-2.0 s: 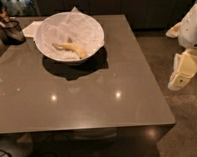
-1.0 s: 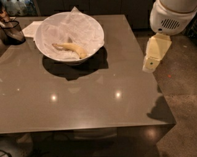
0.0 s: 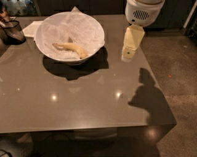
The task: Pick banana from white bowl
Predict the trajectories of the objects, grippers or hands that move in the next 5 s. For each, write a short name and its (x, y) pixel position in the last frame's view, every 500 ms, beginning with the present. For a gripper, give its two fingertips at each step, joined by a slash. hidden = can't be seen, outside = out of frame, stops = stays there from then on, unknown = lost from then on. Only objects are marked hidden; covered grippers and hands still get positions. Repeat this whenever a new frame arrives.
robot gripper: (126, 60)/(133, 20) (117, 55)/(124, 16) (111, 51)/(120, 14) (102, 45)/(113, 13) (95, 44)/(107, 16) (88, 42)/(100, 18) (81, 42)/(93, 20) (71, 44)/(85, 23) (62, 46)/(77, 25) (63, 48)/(79, 30) (67, 52)/(84, 36)

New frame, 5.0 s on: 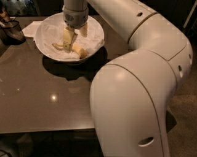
robot gripper: (67, 52)/(84, 36) (69, 54)/(84, 40) (71, 54)/(84, 41) (71, 55)/(84, 42) (71, 56)/(84, 44) (71, 56)/(84, 45) (70, 58)/(83, 47) (72, 58)/(82, 49) (76, 58)/(81, 53) (75, 58)/(80, 54) (75, 57)/(80, 52)

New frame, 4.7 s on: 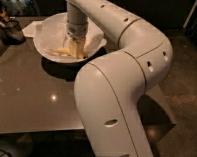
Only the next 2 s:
yellow banana: (70, 52) (70, 51) (67, 48) (64, 46) (60, 44)
robot gripper: (75, 58)/(80, 54) (75, 56)/(79, 51) (73, 53)/(77, 48) (70, 50)/(74, 44) (66, 48)/(71, 41)

